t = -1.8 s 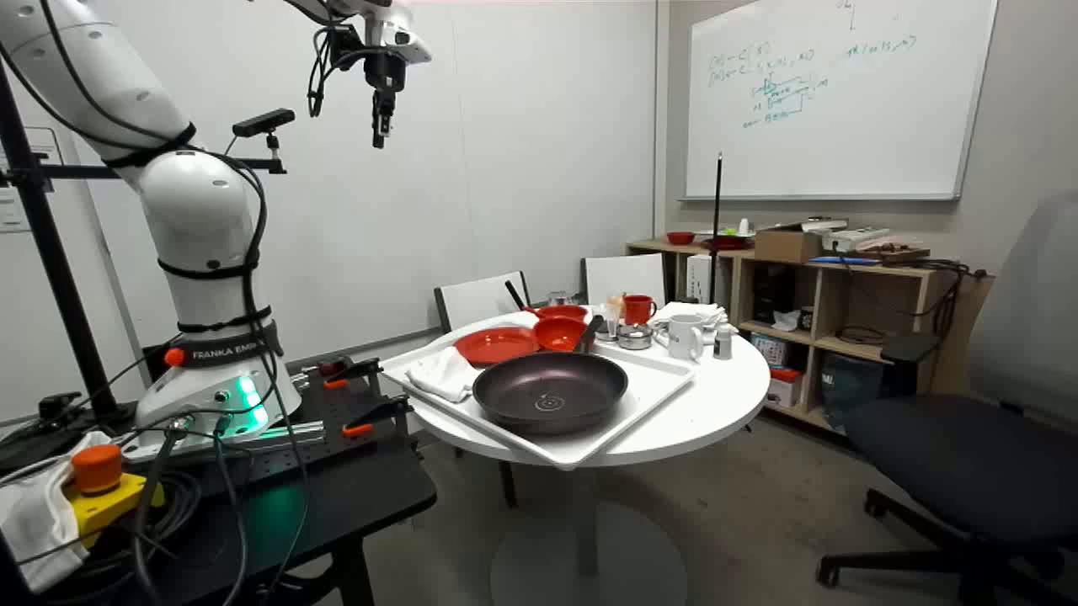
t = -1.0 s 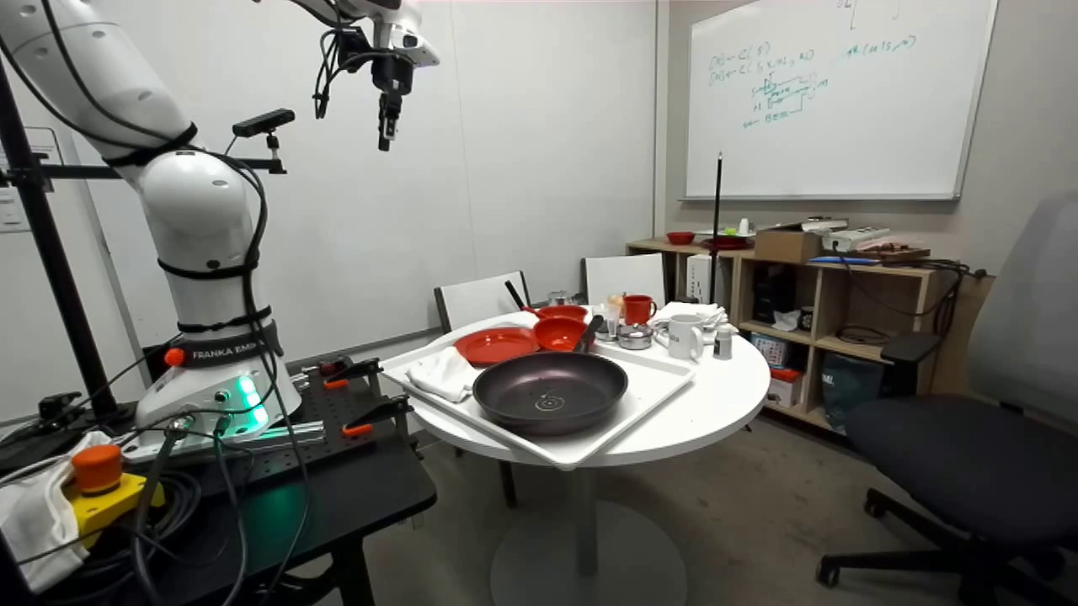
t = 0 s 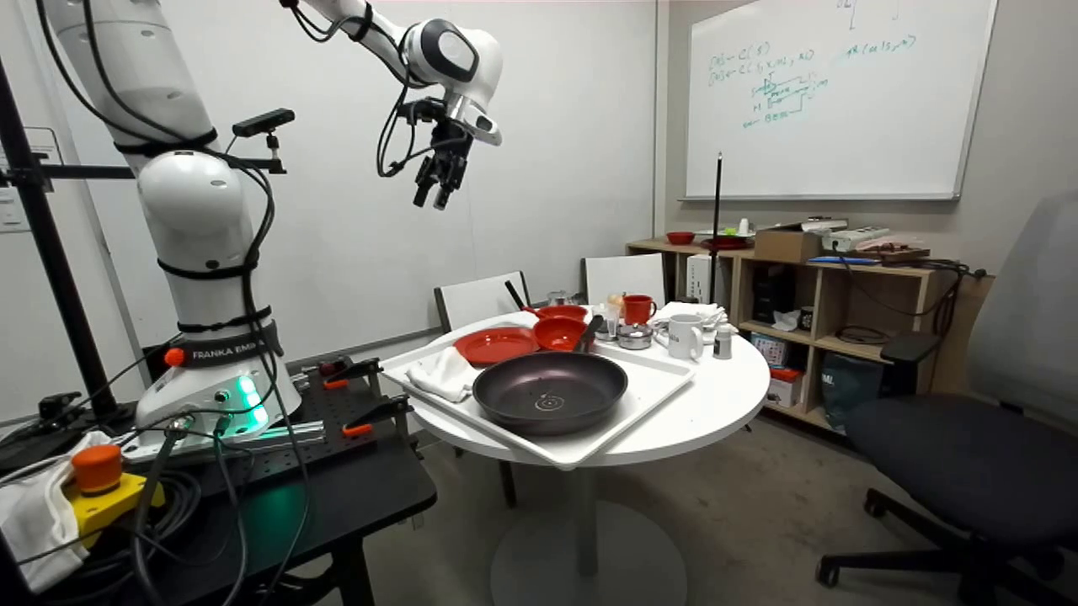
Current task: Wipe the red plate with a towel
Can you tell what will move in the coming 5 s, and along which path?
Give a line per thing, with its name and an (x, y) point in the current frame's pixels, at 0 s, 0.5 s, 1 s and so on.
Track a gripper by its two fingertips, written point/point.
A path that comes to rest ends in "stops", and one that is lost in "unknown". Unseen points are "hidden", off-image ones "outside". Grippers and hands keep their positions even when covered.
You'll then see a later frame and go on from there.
gripper: (439, 210)/(420, 208) (451, 260)/(424, 255) (454, 296)/(424, 287) (455, 296)/(425, 287) (471, 317)/(440, 307) (465, 344)/(431, 332) (474, 366)/(438, 357) (482, 380)/(445, 373) (479, 382)/(442, 375) (476, 389)/(440, 381) (465, 395)/(444, 390)

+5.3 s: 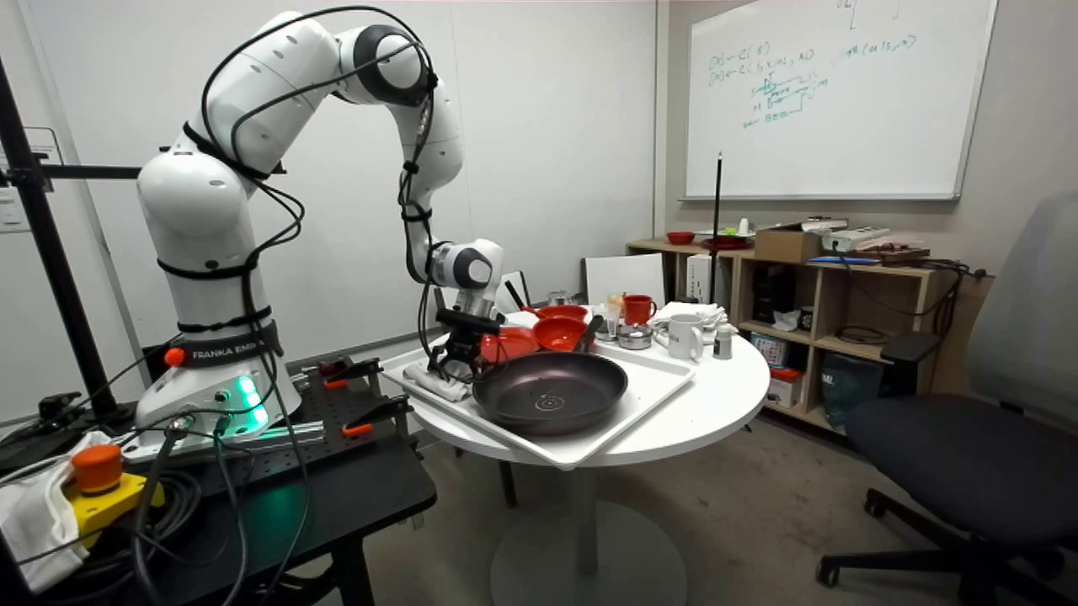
gripper: (458, 395)/(448, 393) (454, 385)/(451, 384) (450, 367)/(447, 367) (462, 380)/(446, 377) (472, 386)/(437, 380) (481, 380)/(445, 377) (493, 374)/(457, 373) (494, 376)/(458, 374) (492, 379)/(456, 376) (487, 378)/(451, 371) (486, 375)/(452, 365)

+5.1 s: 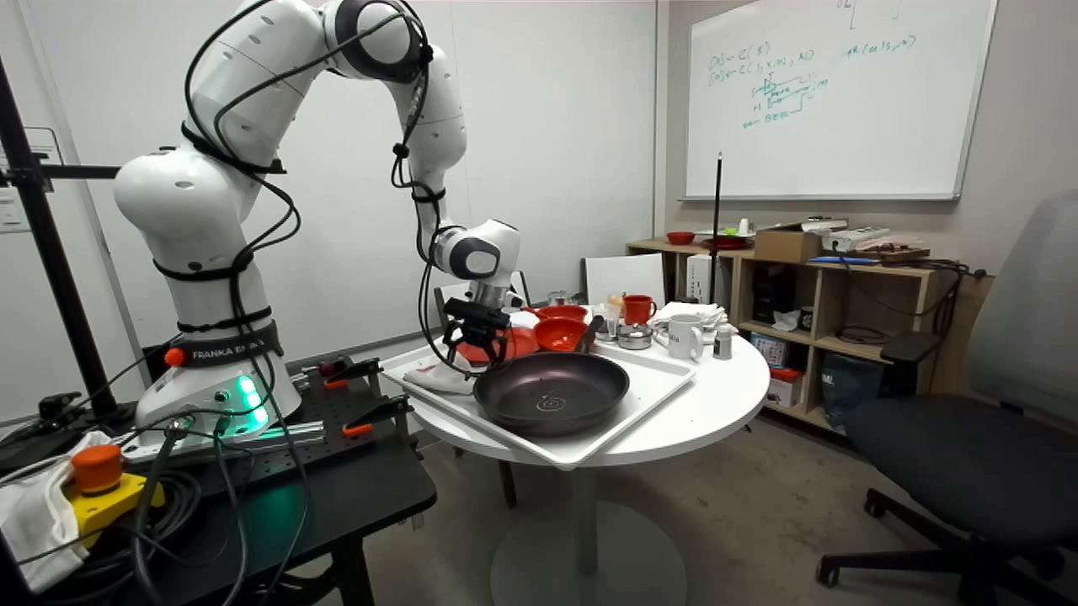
gripper: (487, 375)/(453, 365) (493, 376)/(458, 365) (493, 376)/(458, 366) (493, 376)/(458, 366) (494, 375)/(460, 365) (495, 375)/(461, 366) (496, 375)/(461, 369) (493, 379)/(459, 373) (487, 389)/(452, 382) (478, 394)/(452, 389) (468, 390)/(462, 389)

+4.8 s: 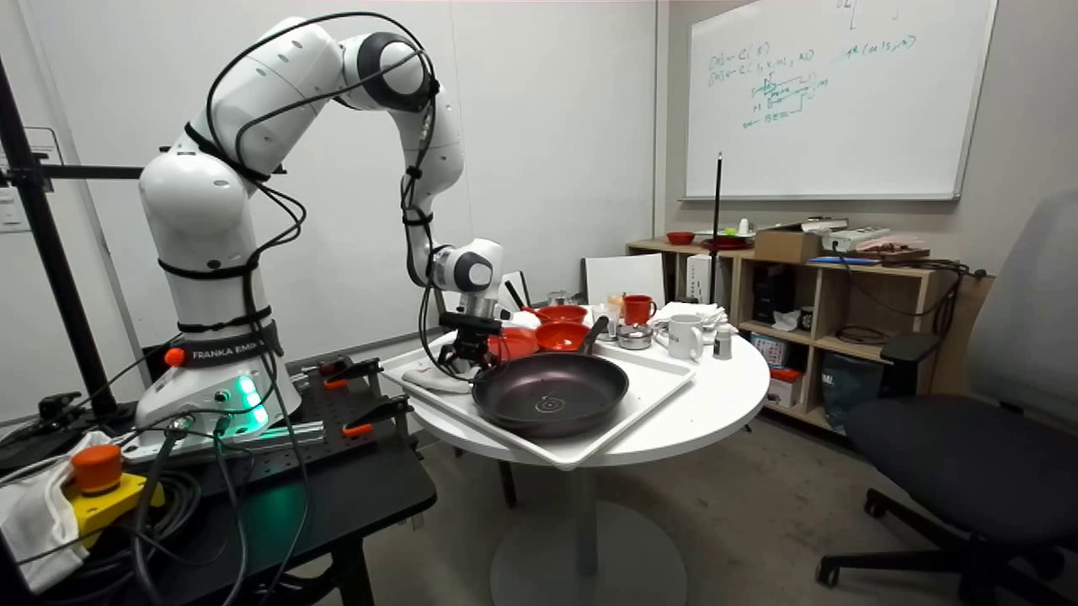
white towel with red stripes: (441, 375) (437, 372) (429, 372) (429, 372) (427, 371) (424, 360) (443, 350) (448, 342) (437, 334) (440, 325) (467, 314)
gripper: (472, 392)/(458, 389) (462, 386)/(460, 386) (460, 375)/(448, 374) (458, 373)/(449, 372) (453, 371)/(451, 371) (449, 346)/(446, 346) (478, 316)/(475, 317) (476, 303)/(474, 304) (454, 290)/(452, 291) (455, 272)/(452, 272) (480, 263)/(478, 263)

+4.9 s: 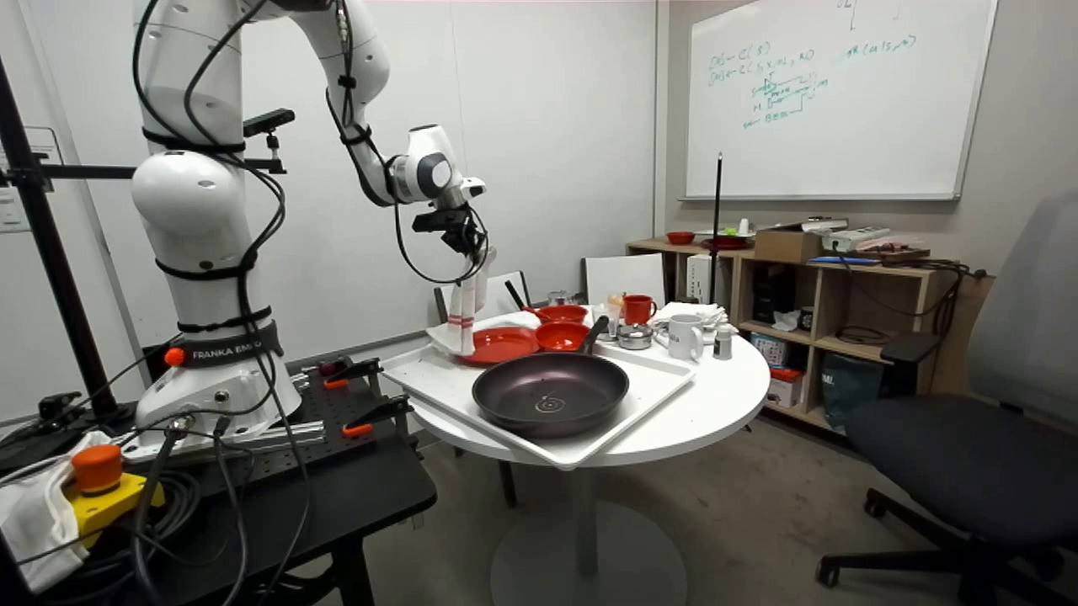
white towel with red stripes: (463, 313) (490, 317) (495, 323) (497, 331) (489, 339) (481, 343) (473, 344) (466, 346) (477, 346) (499, 344) (501, 343)
gripper: (476, 264)/(474, 264) (495, 269)/(492, 269) (502, 284)/(500, 284) (504, 310)/(502, 310) (497, 349)/(494, 349) (497, 351)/(494, 351) (487, 351)/(485, 351) (476, 352)/(473, 352) (493, 350)/(490, 351) (529, 351)/(526, 352) (525, 351)/(523, 351)

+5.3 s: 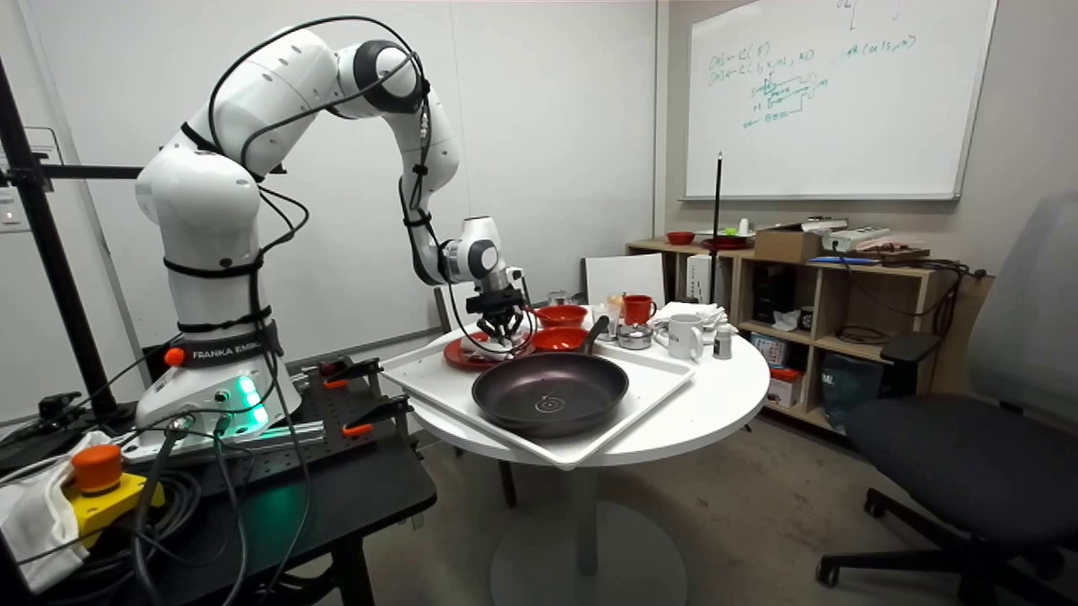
white towel with red stripes: (494, 343) (471, 347) (478, 346) (487, 346) (494, 345) (478, 353) (458, 361) (446, 365) (453, 365) (456, 363) (456, 357)
red plate: (488, 352) (485, 352) (484, 354) (484, 355) (483, 357) (470, 360) (457, 364) (451, 367) (457, 369) stops
gripper: (509, 349)/(506, 349) (487, 350)/(484, 350) (476, 354)/(473, 354) (493, 353)/(491, 353) (513, 351)/(511, 352) (501, 356)/(499, 357) (468, 365)/(465, 365) (458, 371)/(455, 371) (477, 368)/(474, 368) (480, 363)/(478, 363) (477, 338)/(475, 338)

